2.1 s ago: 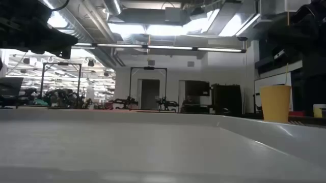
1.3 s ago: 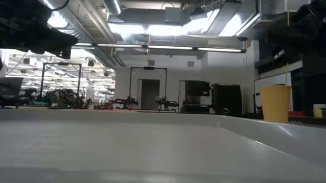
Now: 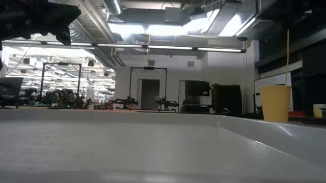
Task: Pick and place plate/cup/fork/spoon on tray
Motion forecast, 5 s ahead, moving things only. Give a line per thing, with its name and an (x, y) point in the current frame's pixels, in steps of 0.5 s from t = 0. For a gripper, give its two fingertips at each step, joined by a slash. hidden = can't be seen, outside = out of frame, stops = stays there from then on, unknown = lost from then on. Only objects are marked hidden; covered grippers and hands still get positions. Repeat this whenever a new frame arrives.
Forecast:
yellow ribbed cup: (276, 104) (276, 104) (276, 104) (276, 104) (276, 104) (276, 104) (278, 105) (283, 106) (287, 107) (285, 111) (283, 111)
robot's right gripper: (249, 24)/(248, 25) (252, 23)/(252, 24) (269, 28)/(267, 33) (266, 16)/(262, 30) (236, 44)/(238, 48) (258, 68)/(261, 67) (257, 70)/(262, 70) (249, 82)/(259, 81) (256, 98)/(265, 96) (243, 92)/(253, 93) (208, 83)/(215, 84)

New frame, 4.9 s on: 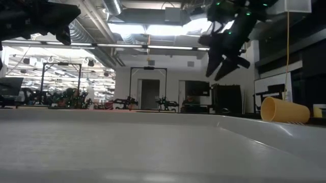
yellow ribbed cup: (284, 111) (282, 111) (281, 111) (257, 95) (234, 79) (209, 39) (200, 49) (205, 68) (200, 76) (201, 91) (206, 91)
robot's right gripper: (202, 78)/(210, 81) (248, 100)/(254, 94) (255, 101)/(261, 94) (266, 110)/(271, 103) (246, 95)/(246, 95) (204, 53)/(204, 53) (202, 83)/(202, 83) (203, 89)/(204, 89) (191, 85)/(192, 86) (195, 95)/(195, 95) (198, 97)/(199, 97)

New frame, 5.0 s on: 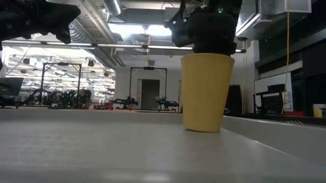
robot's left gripper: (80, 11)/(79, 9) (80, 11)/(79, 9) (80, 11)/(79, 9) (80, 11)/(79, 9) (80, 11)/(79, 9) (80, 11)/(79, 9) (80, 12)/(79, 10) (85, 14)/(84, 12) (91, 17)/(90, 15) (82, 22)/(80, 18) (91, 59)/(92, 55)
robot's right gripper: (198, 97)/(199, 97) (190, 87)/(191, 88) (193, 86)/(194, 87) (194, 64)/(195, 67) (181, 38)/(182, 43) (211, 35)/(213, 36) (242, 55)/(247, 54) (232, 67)/(237, 67) (226, 69)/(231, 70) stops

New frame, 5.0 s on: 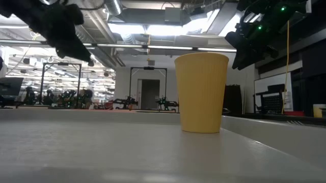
salmon-red plate: (101, 111) (101, 111) (101, 111) (101, 111) (101, 111) (101, 111) (101, 111) (95, 110) (89, 109) (86, 102) (96, 70)
robot's left gripper: (91, 59)/(92, 55) (108, 56)/(110, 53) (122, 66)/(126, 63) (134, 86)/(139, 88) (127, 102)/(130, 106) (128, 101)/(133, 105) (124, 102)/(129, 106) (116, 106)/(120, 111) (96, 109)/(99, 115) (93, 93)/(93, 93) (109, 44)/(109, 44)
robot's right gripper: (226, 69)/(231, 70) (226, 69)/(231, 70) (227, 69)/(231, 70) (227, 69)/(231, 70) (227, 70)/(232, 70) (227, 70)/(232, 70) (227, 70)/(231, 71) (227, 70)/(231, 71) (227, 70)/(231, 71) (228, 71)/(232, 71) (236, 76)/(240, 76)

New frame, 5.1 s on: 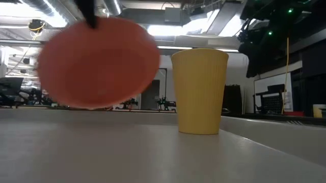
salmon-red plate: (98, 64) (50, 64) (53, 62) (48, 102) (43, 123) (43, 123) (43, 123) (43, 123) (38, 124) (34, 124) (34, 124)
robot's left gripper: (99, 34)/(99, 34) (19, 16)/(19, 16) outside outside outside (2, 28)/outside (22, 66)/(19, 70) outside outside outside (26, 42)/(23, 45)

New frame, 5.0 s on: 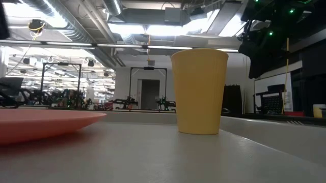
robot's left gripper: (26, 42)/(23, 45) (68, 69)/(70, 72) (91, 92)/(93, 92) (81, 71)/(82, 70) (85, 51)/(83, 48) (77, 41)/(73, 39) stops
robot's right gripper: (242, 79)/(247, 79) (242, 79)/(247, 79) (241, 79)/(245, 79) (240, 79)/(245, 79) (240, 79)/(245, 79) (240, 79)/(245, 79) (201, 60)/(205, 64) (172, 90)/(177, 93) (176, 110)/(182, 110) (173, 112)/(179, 112) (175, 118)/(180, 118)

